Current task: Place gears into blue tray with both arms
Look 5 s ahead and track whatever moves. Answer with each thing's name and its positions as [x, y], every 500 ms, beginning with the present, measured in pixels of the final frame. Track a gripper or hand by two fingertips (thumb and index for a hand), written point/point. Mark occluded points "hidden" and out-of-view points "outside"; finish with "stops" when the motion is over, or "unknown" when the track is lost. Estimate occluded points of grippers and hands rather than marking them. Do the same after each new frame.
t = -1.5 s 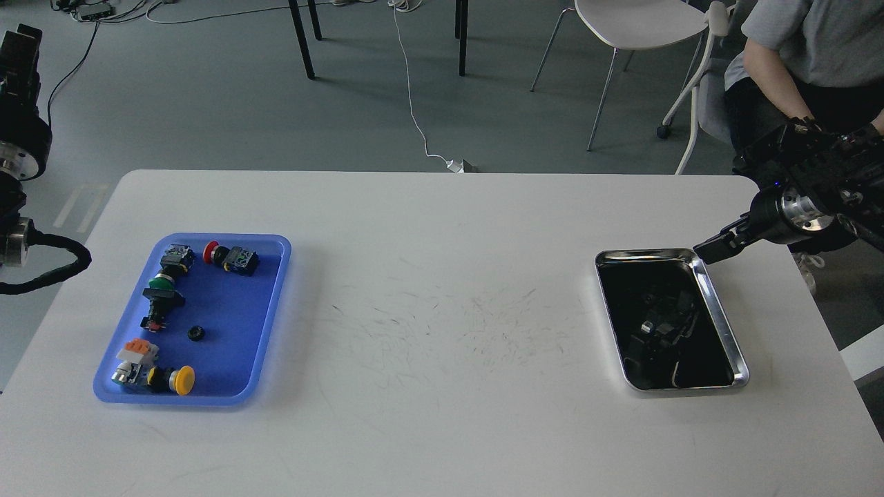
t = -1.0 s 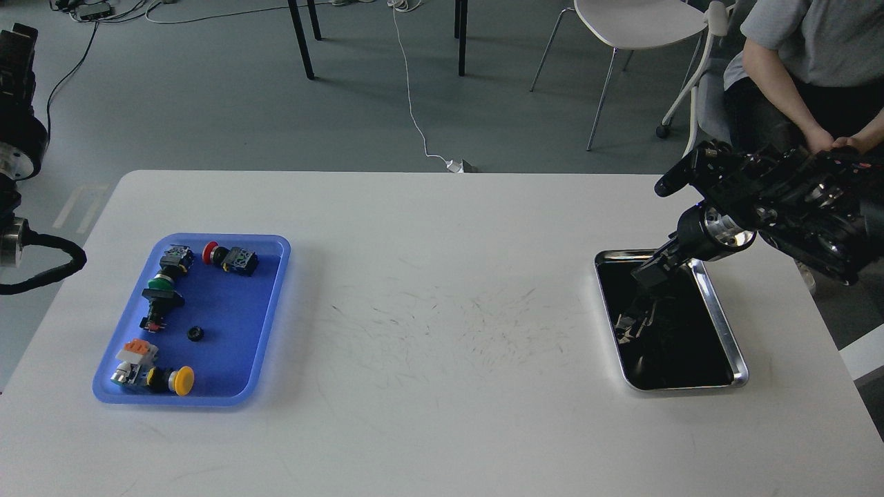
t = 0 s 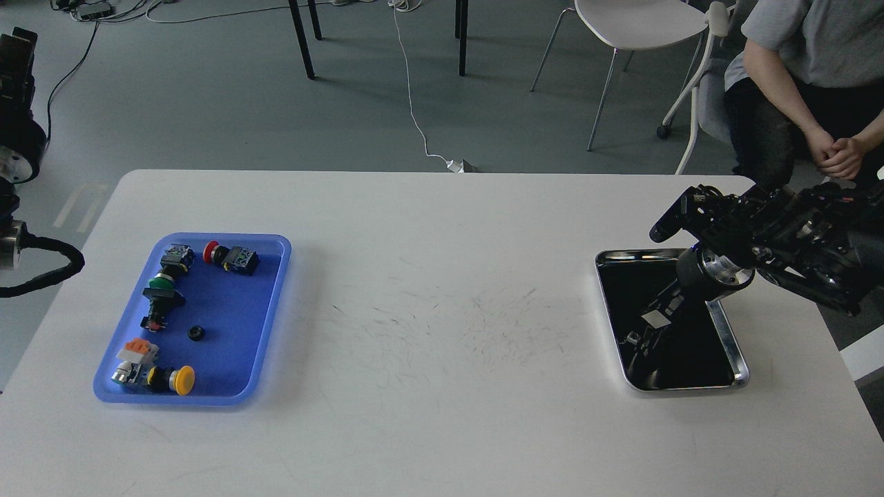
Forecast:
small black gear: [646, 309] [646, 309] [646, 309] [646, 305] [631, 271] [526, 193] [409, 223] [381, 280] [385, 309] [394, 334] [395, 338]
human hand on the left: [838, 148]/[837, 164] [838, 148]/[837, 164] [838, 148]/[837, 164] [837, 148]/[836, 164] [837, 145]/[836, 159] outside [837, 147]/[836, 164] [837, 146]/[836, 163] [838, 146]/[836, 163] [842, 144]/[840, 162] [858, 128]/[859, 145]
human hand on the right: [830, 148]/[819, 166] [830, 148]/[819, 166] [830, 148]/[819, 166] [830, 148]/[818, 166] [830, 146]/[822, 163] outside [830, 147]/[819, 166] [830, 147]/[818, 166] [832, 148]/[819, 167] [840, 147]/[824, 166] [855, 150]/[836, 169]
robot's left gripper: [19, 35]/[21, 84] [19, 35]/[21, 84] [15, 34]/[17, 83] [10, 33]/[13, 83] [10, 32]/[13, 82] outside outside outside outside outside outside
robot's right gripper: [647, 316]/[669, 290] [646, 309]/[666, 285] [644, 309]/[658, 292] [646, 305]/[650, 300] [639, 274]/[640, 273] [523, 188]/[524, 187] [411, 225]/[412, 224] [380, 279]/[381, 279] [385, 311]/[385, 311] [398, 346]/[399, 345] [392, 346]/[404, 336]

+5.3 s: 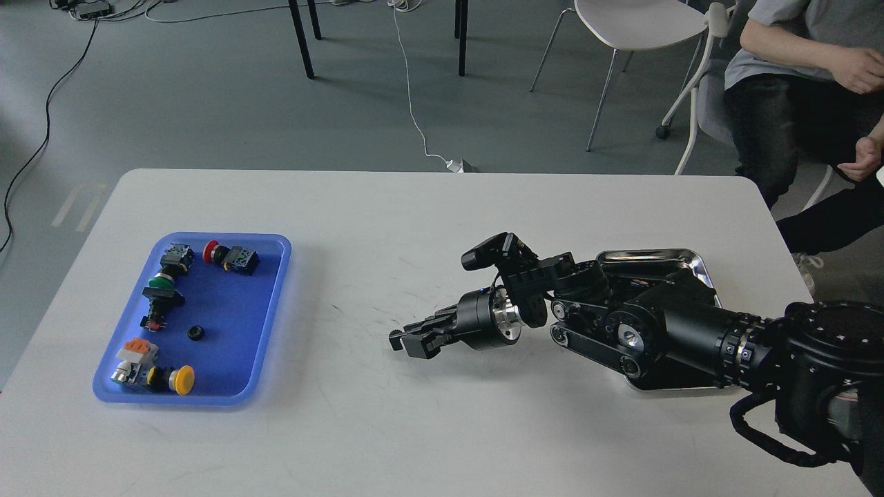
human hand on the right: [858, 149]/[840, 167] [852, 143]/[837, 163] [839, 134]/[830, 155] [829, 129]/[823, 149] [832, 130]/[825, 151] [839, 130]/[834, 153] outside outside [831, 130]/[825, 152] stops
robot's left gripper: outside outside outside/[43, 43] [203, 75]/[181, 101] [323, 208]/[291, 197] [370, 286]/[342, 247] [390, 319]/[367, 273] [394, 351]/[375, 303] [394, 355]/[379, 314] [394, 347]/[382, 312] [404, 351]/[393, 319]
robot's right gripper: [393, 346]/[407, 336] [381, 312]/[406, 300] [397, 174]/[420, 196] [563, 85]/[557, 131] [646, 67]/[630, 116] [689, 48]/[670, 98] [743, 29]/[716, 81] [766, 60]/[736, 110] [762, 68]/[734, 118] [756, 74]/[728, 123] [754, 80]/[727, 129]

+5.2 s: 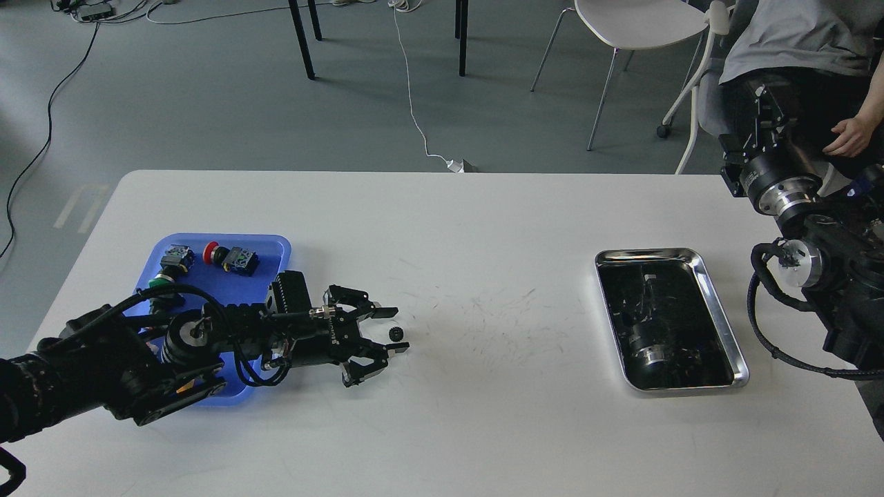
small black gear: [396, 334] [396, 334] [398, 334] [394, 331] [329, 312] [251, 292] [214, 285] [216, 290] [214, 293] stops
robot's left gripper: [406, 347]/[396, 316] [403, 353]/[395, 329] [403, 345]/[400, 336] [396, 338]/[395, 333] [335, 292]/[333, 287] [248, 282]/[246, 277] [217, 287]/[214, 282] [227, 292]/[224, 287] [226, 300]/[218, 287] [224, 301]/[211, 281] [189, 220]/[160, 204]
robot's right gripper: [748, 85]/[723, 133] [752, 90]/[729, 138] [752, 92]/[728, 140] [751, 95]/[728, 142] [740, 106]/[718, 153] [738, 107]/[716, 153] [739, 106]/[716, 153] [740, 108]/[717, 155] [739, 112]/[717, 158] stops

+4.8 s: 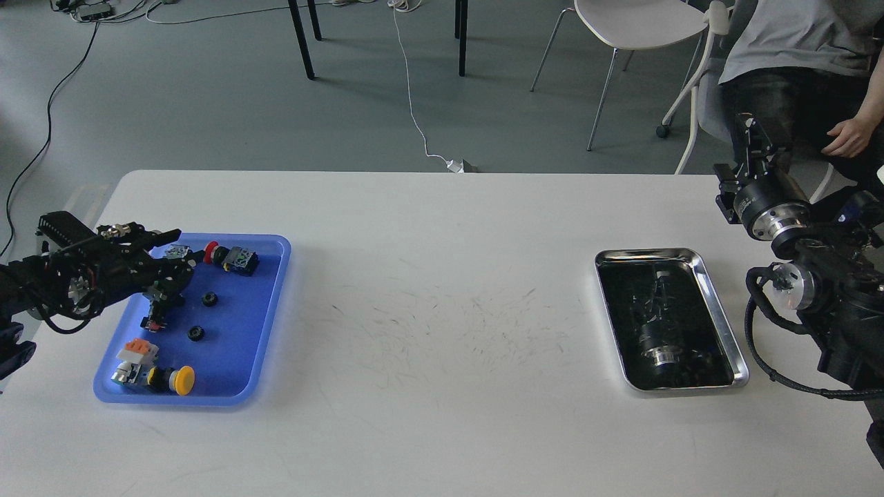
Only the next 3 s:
robot's left gripper: [209, 263]/[186, 243] [164, 169]/[131, 169] [131, 67]/[108, 104] [136, 64]/[113, 101] [109, 39]/[128, 94] [129, 48]/[172, 104] [165, 63]/[205, 117]
robot's right gripper: [740, 116]/[718, 162] [744, 114]/[722, 161] [761, 120]/[745, 167] [769, 122]/[750, 171] [780, 122]/[741, 168] [751, 115]/[697, 159] [750, 109]/[693, 152]

